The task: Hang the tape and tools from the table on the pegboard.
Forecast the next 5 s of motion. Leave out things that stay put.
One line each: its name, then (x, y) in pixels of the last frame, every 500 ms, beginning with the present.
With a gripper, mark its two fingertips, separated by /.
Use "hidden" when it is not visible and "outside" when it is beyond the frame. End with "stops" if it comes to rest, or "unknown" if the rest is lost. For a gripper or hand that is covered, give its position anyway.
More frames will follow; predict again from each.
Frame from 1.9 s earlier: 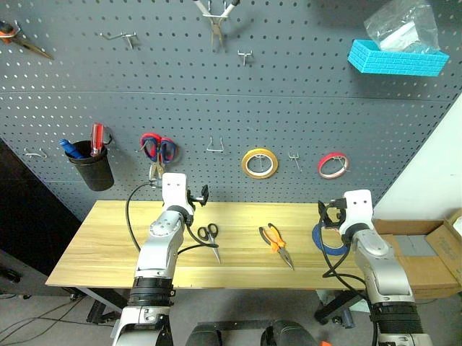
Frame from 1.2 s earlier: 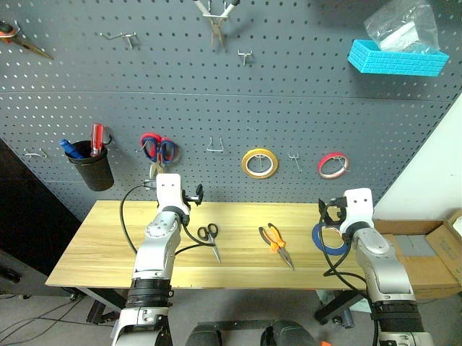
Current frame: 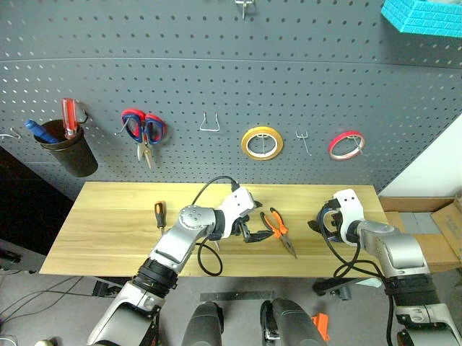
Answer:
blue tape roll: (336, 223) (337, 217) (335, 215) (339, 211) (326, 201) (313, 186) (308, 175) (303, 169) (292, 167) (280, 164) (305, 152)
orange-handled pliers: (279, 231) (280, 226) (280, 223) (281, 224) (277, 228) (275, 232) (273, 235) (271, 236) (270, 235) (269, 235) (280, 228)
small black scissors: (210, 226) (208, 220) (206, 217) (208, 217) (207, 224) (207, 229) (206, 232) (204, 234) (203, 235) (202, 235) (210, 222)
orange and black screwdriver: (161, 229) (159, 223) (157, 220) (159, 219) (159, 228) (161, 235) (161, 238) (160, 241) (158, 241) (157, 241) (164, 226)
left gripper: (262, 205)/(274, 233) (269, 212)/(280, 241) (274, 216)/(282, 246) (274, 203)/(284, 232) (257, 189)/(272, 213) (251, 182)/(266, 205) (247, 175)/(263, 198) (244, 169)/(261, 192) (237, 197)/(256, 220) (230, 225)/(250, 247) (210, 231)/(233, 250)
right gripper: (308, 222)/(339, 213) (306, 219)/(336, 211) (314, 218)/(329, 213) (323, 220)/(330, 216) (312, 219)/(316, 212) (302, 208)/(305, 199) (300, 197)/(303, 189) (297, 191)/(300, 183) (292, 206)/(306, 196) (287, 221)/(313, 209) (261, 210)/(291, 204)

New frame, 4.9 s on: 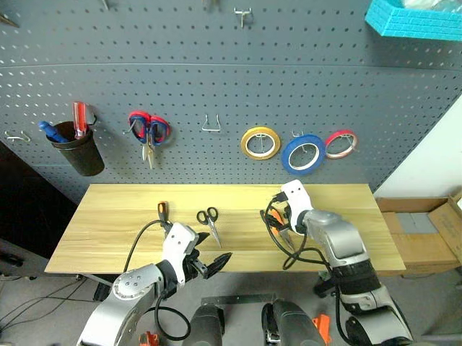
blue tape roll: (303, 154) (314, 144) (308, 143) (313, 148) (318, 152) (323, 159) (330, 168) (337, 172) stops
orange-handled pliers: (279, 229) (282, 223) (277, 219) (266, 197) (255, 176) (236, 129) (218, 92) (226, 88) (238, 96) (245, 109) (253, 123)
small black scissors: (210, 223) (209, 218) (209, 216) (212, 217) (215, 219) (221, 221) (228, 224) (231, 225) stops
orange and black screwdriver: (165, 228) (160, 221) (159, 218) (164, 220) (168, 221) (176, 220) (184, 220) (188, 219) stops
left gripper: (210, 234)/(232, 253) (210, 221)/(235, 239) (211, 226)/(236, 245) (200, 202)/(228, 217) (189, 177)/(219, 189) (177, 148)/(210, 156) (175, 136)/(209, 146) (181, 135)/(214, 147) (184, 133)/(216, 146) stops
right gripper: (261, 211)/(292, 204) (263, 205)/(291, 205) (265, 221)/(281, 216) (254, 197)/(266, 194) (242, 174)/(252, 171) (221, 128)/(229, 126) (202, 93)/(212, 92) (213, 92)/(223, 90) (225, 99)/(239, 97) (230, 108)/(252, 104) (235, 116)/(265, 111)

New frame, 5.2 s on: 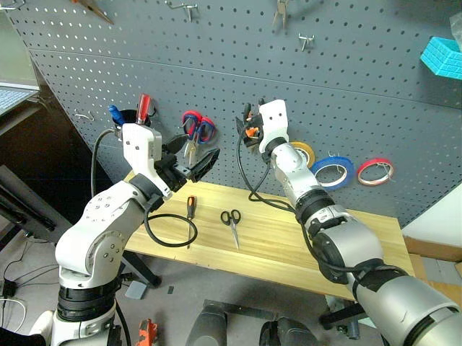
blue tape roll: (331, 173) (322, 167) (312, 161) (309, 158) (307, 155) (306, 153) (308, 152) (305, 151) stops
orange-handled pliers: (254, 126) (238, 123) (222, 120) (218, 116) (217, 112) (214, 108) (213, 106) (212, 106) (210, 105) (207, 103) (207, 102)
small black scissors: (232, 226) (223, 226) (214, 226) (213, 224) (212, 223) (212, 222) stops
orange and black screwdriver: (191, 220) (181, 223) (171, 226) (168, 225) (166, 224) (164, 222) (163, 221) (163, 221) (161, 221) stops
left gripper: (188, 134)/(220, 149) (191, 174)/(225, 178) (193, 214)/(230, 208) (194, 220)/(226, 216) (198, 225)/(228, 221) (199, 223)/(229, 219) (196, 225)/(227, 220) (195, 226)/(227, 221) (197, 225)/(224, 221) (208, 223)/(214, 223) (207, 222)/(213, 221)
right gripper: (236, 118)/(268, 112) (246, 173)/(266, 154) (256, 228)/(263, 195) (258, 235)/(262, 201) (257, 233)/(261, 199) (259, 230)/(263, 198) (257, 228)/(262, 196) (260, 228)/(265, 196) (264, 229)/(268, 197) stops

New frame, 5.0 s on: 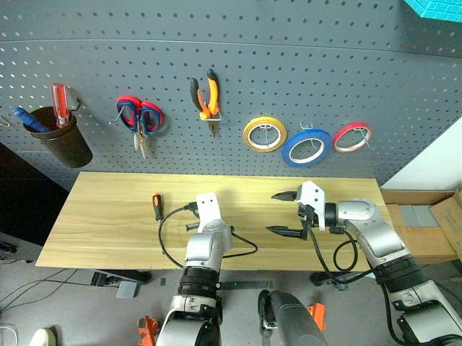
blue tape roll: (307, 148) (320, 149) (318, 150) (315, 158) (318, 160) (315, 161) (315, 161) (313, 161) (313, 161) (319, 153) (322, 144)
orange-handled pliers: (207, 102) (218, 102) (219, 103) (228, 112) (230, 115) (230, 117) (230, 118) (229, 118) (228, 118) (224, 105) (219, 93)
small black scissors: (209, 219) (178, 223) (155, 184) (137, 161) (141, 147) (152, 141) (161, 139) (164, 138) (165, 137) (155, 126) (147, 116)
orange and black screwdriver: (159, 220) (165, 218) (166, 218) (173, 221) (174, 223) (174, 224) (175, 224) (174, 225) (173, 225) (170, 218) (167, 213)
left gripper: (207, 222)/(213, 221) (175, 226)/(181, 226) (153, 192)/(159, 191) (136, 173)/(142, 172) (141, 160)/(146, 159) (151, 153)/(156, 152) (153, 154)/(166, 153) (144, 163)/(173, 160) (137, 181)/(178, 177) (140, 203)/(180, 198) (142, 219)/(181, 213)
right gripper: (266, 228)/(271, 197) (255, 210)/(267, 179) (246, 187)/(263, 158) (243, 170)/(263, 143) (243, 167)/(263, 140) (244, 165)/(264, 138) (244, 165)/(264, 139) (245, 168)/(265, 142) (245, 180)/(263, 151) (239, 200)/(255, 170) (235, 216)/(250, 185)

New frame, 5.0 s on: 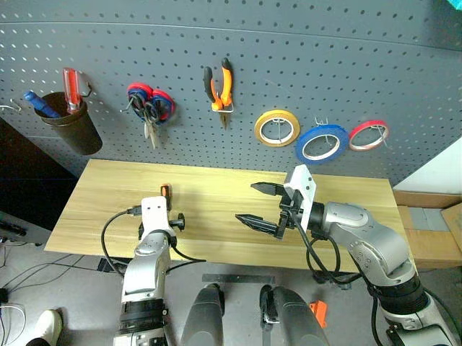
blue tape roll: (322, 144) (322, 139) (320, 138) (314, 137) (321, 141) (326, 153) (341, 170) (339, 171) (319, 157) (323, 151) (327, 148)
orange-handled pliers: (219, 93) (213, 87) (212, 84) (207, 84) (215, 90) (233, 103) (256, 121) (257, 123) (233, 113) (230, 104) (228, 96)
small black scissors: (147, 116) (136, 111) (134, 109) (129, 111) (139, 113) (162, 120) (192, 131) (193, 132) (167, 129) (161, 121) (157, 115)
orange and black screwdriver: (167, 213) (162, 211) (160, 210) (154, 209) (138, 193) (110, 154) (72, 40) (95, 36) (106, 49) (76, 52) (58, 59)
left gripper: (142, 219)/(181, 213) (140, 209)/(178, 203) (139, 203)/(173, 197) (149, 197)/(160, 196) (133, 184)/(144, 182) (105, 149)/(116, 148) (66, 31)/(79, 30) (89, 24)/(101, 22) (100, 38)/(112, 37) (68, 43)/(81, 41) (47, 45)/(65, 44)
right gripper: (235, 216)/(250, 185) (238, 213)/(254, 185) (241, 210)/(258, 181) (241, 208)/(258, 180) (233, 189)/(251, 161) (221, 156)/(240, 130) (195, 123)/(219, 100) (204, 121)/(229, 98) (218, 140)/(240, 118) (215, 145)/(238, 123) (210, 148)/(233, 126)

